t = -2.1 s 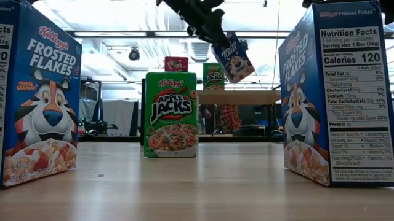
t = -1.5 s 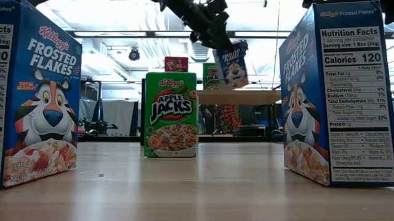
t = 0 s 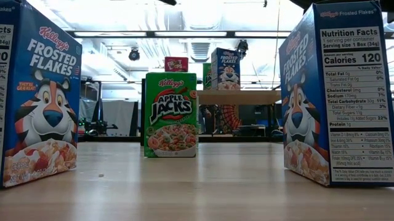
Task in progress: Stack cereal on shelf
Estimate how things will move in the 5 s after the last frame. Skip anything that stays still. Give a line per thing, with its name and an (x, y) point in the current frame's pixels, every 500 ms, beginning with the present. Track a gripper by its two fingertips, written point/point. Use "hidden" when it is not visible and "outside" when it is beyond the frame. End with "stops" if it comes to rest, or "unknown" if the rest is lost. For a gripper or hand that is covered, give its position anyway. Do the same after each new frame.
blue Frosted Flakes box: (226, 70) (226, 70) (226, 70) (226, 70) (226, 70) (226, 70) (227, 69) (228, 68) (242, 72) (247, 75) (247, 76)
robot's left gripper: (174, 4)/outside (160, 15)/(160, 8) (153, 20)/(153, 14) (154, 18)/(154, 12) (154, 18)/(154, 12) stops
robot's right gripper: outside (253, 8)/(253, 8) (237, 20)/(237, 20) (227, 33)/(227, 35) (226, 45)/(225, 48) (225, 54)/(223, 58) (226, 55)/(225, 58) (228, 54)/(226, 56) (241, 60)/(240, 62) (246, 64)/(245, 66) (245, 64)/(244, 65)

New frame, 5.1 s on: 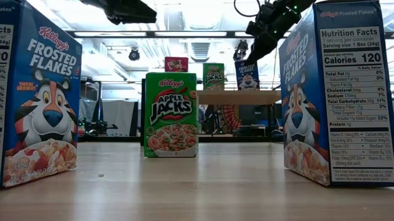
robot's right gripper: (245, 64)/(243, 65) (244, 64)/(243, 66) (244, 65)/(244, 66) (245, 65)/(244, 67) (240, 42)/(241, 47) (256, 64)/(257, 64) (256, 69)/(256, 69) (256, 69)/(256, 69) (251, 79)/(251, 79) (249, 84)/(249, 84) (255, 87)/(255, 87)

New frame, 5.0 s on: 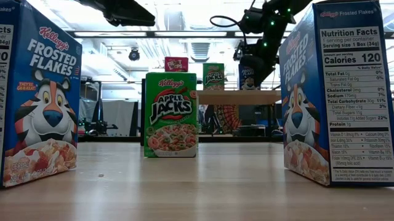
robot's left gripper: (153, 23)/(153, 19) (153, 24)/(153, 19) (153, 24)/(153, 19) (153, 24)/(153, 19) (158, 28)/(158, 21) (175, 39)/(177, 33) (187, 66)/(186, 63) (187, 81)/(185, 82) (184, 86)/(183, 86) (184, 101)/(182, 103) (184, 100)/(183, 100)
robot's right gripper: (255, 87)/(255, 87) (248, 84)/(249, 84) (246, 83)/(246, 83) (236, 60)/(236, 60) (240, 44)/(240, 44) (249, 34)/(249, 34) (259, 27)/(259, 27) (274, 18)/(274, 18) stops

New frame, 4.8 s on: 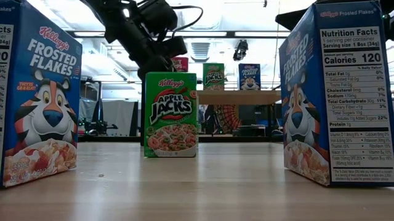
green Apple Jacks box: (180, 118) (185, 104) (206, 58) (216, 46) (218, 63) (217, 68) (217, 72) stops
robot's left gripper: (184, 101)/(182, 102) (188, 89)/(186, 89) (206, 34)/(204, 30) (216, 31)/(217, 28) (217, 49)/(217, 49) (216, 55)/(217, 54) (218, 59)/(219, 58) (216, 62)/(217, 61) (216, 54)/(217, 53) (209, 46)/(209, 43) (197, 26)/(197, 21)
robot's right gripper: (275, 18)/(275, 18) (275, 18)/(275, 18) (275, 18)/(275, 18) (275, 18)/(275, 18) (275, 18)/(275, 18) (275, 18)/(275, 18) (275, 18)/(275, 18) (275, 18)/(275, 18) (275, 18)/(275, 18) (275, 18)/(275, 18) (268, 25)/(268, 25)

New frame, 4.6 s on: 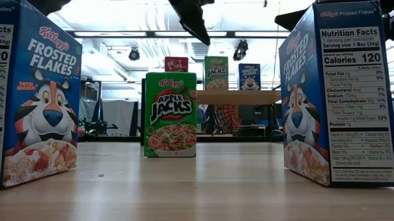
robot's left gripper: (207, 43)/(207, 40) (194, 25)/(194, 19) (170, 22)/(169, 15) (155, 27)/(153, 19) (145, 28)/(143, 20) (146, 30)/(146, 24) (145, 32)/(146, 28) stops
robot's right gripper: (274, 19)/(274, 19) (264, 30)/(264, 31) (244, 56)/(244, 56) (229, 74)/(229, 74) (224, 80)/(224, 80) (224, 50)/(224, 50) (217, 54)/(217, 54) (218, 57)/(218, 57) (218, 57)/(218, 57) (219, 54)/(219, 54) (212, 50)/(212, 50)

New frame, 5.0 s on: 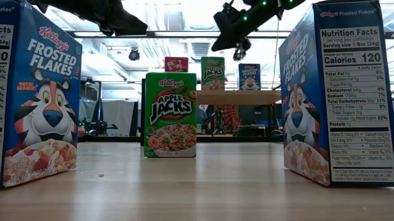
robot's left gripper: (145, 33)/(146, 28) (145, 33)/(146, 29) (145, 34)/(146, 29) (145, 34)/(146, 29) (145, 36)/(146, 30) (144, 40)/(145, 34) (145, 37)/(146, 30) (146, 36)/(147, 28) (145, 2)/outside outside outside
robot's right gripper: (212, 50)/(212, 50) (208, 56)/(208, 56) (209, 57)/(209, 57) (210, 57)/(210, 57) (213, 31)/(213, 31) (226, 29)/(226, 29) outside outside outside outside outside/(308, 2)

